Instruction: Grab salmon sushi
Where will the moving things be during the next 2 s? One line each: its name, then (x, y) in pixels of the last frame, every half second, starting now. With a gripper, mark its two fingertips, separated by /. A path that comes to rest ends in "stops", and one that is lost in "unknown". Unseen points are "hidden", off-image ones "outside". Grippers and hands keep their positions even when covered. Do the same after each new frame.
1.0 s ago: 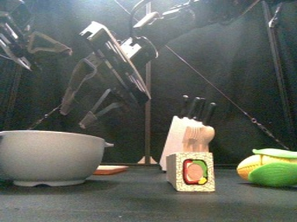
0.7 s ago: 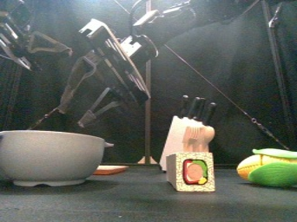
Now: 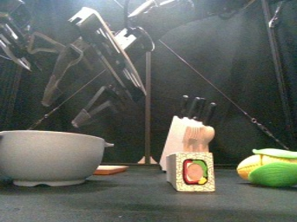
gray bowl: (51, 157) (51, 157) (57, 154) (57, 155) (57, 157)
right gripper: (45, 105)/(74, 125) (35, 133)/(70, 144) (35, 134)/(71, 151) (42, 137)/(69, 151) (49, 139)/(67, 150)

